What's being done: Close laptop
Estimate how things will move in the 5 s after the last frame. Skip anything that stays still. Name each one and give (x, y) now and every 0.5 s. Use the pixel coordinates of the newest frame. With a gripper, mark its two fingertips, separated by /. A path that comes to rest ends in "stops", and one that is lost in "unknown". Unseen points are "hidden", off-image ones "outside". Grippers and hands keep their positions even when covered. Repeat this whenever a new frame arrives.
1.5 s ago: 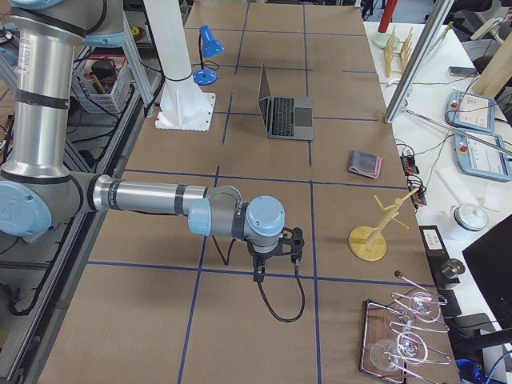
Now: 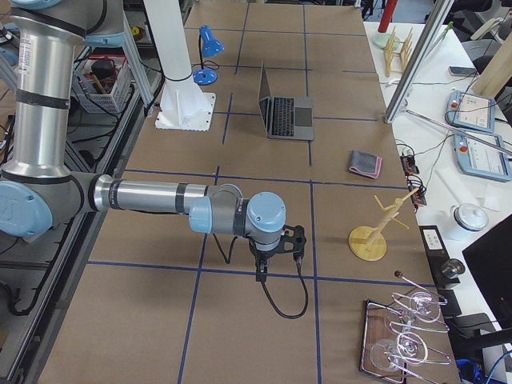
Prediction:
robot's left gripper: outside outside outside/(291, 2) (285, 11)/(286, 17) (283, 24)/(283, 28) (279, 38)/(279, 40) (269, 48)/(269, 48) (261, 54)/(261, 54) (254, 61)/(254, 61) (245, 67)/(245, 67) (244, 68)/(244, 68)
robot's right gripper: (263, 245)/(261, 274) (270, 238)/(269, 266) (277, 223)/(278, 251) (279, 215)/(281, 242) (288, 192)/(287, 216) (278, 171)/(278, 187) (263, 161)/(263, 162) (250, 142)/(250, 142) (241, 125)/(241, 125) (240, 116)/(240, 116) (243, 106)/(243, 106)

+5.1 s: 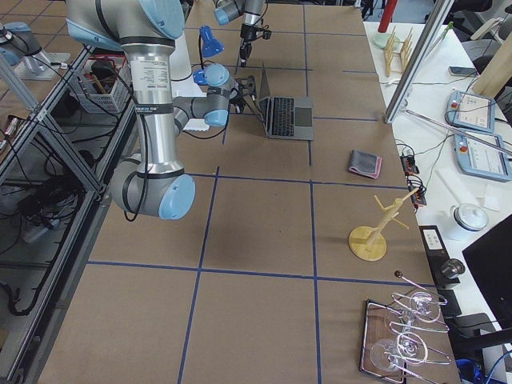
robot's left gripper: (244, 68)/(244, 68) (246, 71)/(245, 71) (251, 71)/(251, 71) (262, 69)/(262, 69) (271, 68)/(271, 68) (274, 68)/(274, 69) (284, 71)/(284, 71) (290, 75)/(290, 75) (292, 77)/(292, 77) (298, 83)/(298, 83) (302, 87)/(302, 87)
robot's right gripper: (244, 105)/(244, 105) (247, 106)/(247, 106) (249, 106)/(249, 106) (256, 103)/(256, 103) (265, 97)/(265, 97) (275, 97)/(275, 97) (281, 97)/(281, 97) (288, 99)/(288, 99) (294, 103)/(294, 103) (298, 106)/(298, 106) (299, 110)/(299, 110)

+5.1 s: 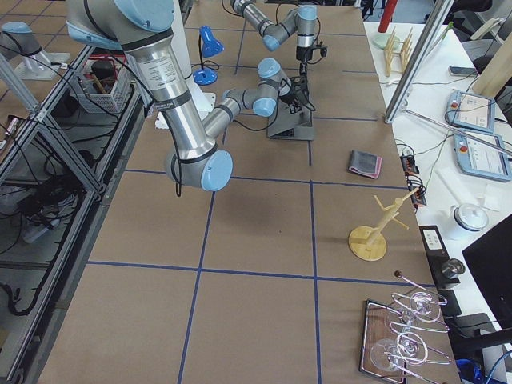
robot's left gripper: (303, 87)/(303, 87) (308, 93)/(308, 93) (310, 96)/(310, 96) (308, 100)/(308, 100) (307, 102)/(307, 102) (310, 97)/(310, 97) (311, 74)/(312, 78) (311, 46)/(313, 52) (301, 16)/(300, 23) outside/(288, 2) outside
robot's right gripper: (300, 110)/(300, 110) (301, 114)/(301, 114) (302, 117)/(302, 117) (304, 115)/(304, 115) (305, 114)/(305, 114) (306, 112)/(306, 112) (306, 107)/(306, 113) (298, 112)/(301, 127) (291, 145)/(295, 163) (278, 201)/(284, 226) (275, 229)/(279, 257)

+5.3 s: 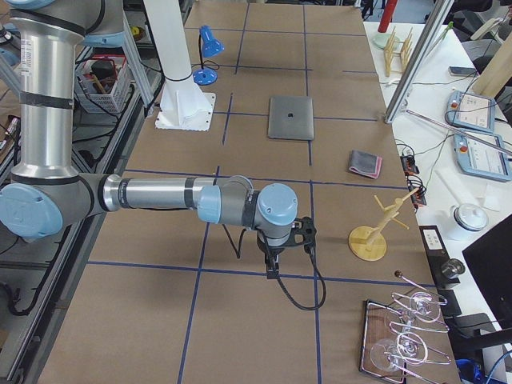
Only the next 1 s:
robot's right gripper: (268, 243)/(270, 272) (262, 257)/(261, 287) (263, 259)/(258, 289)

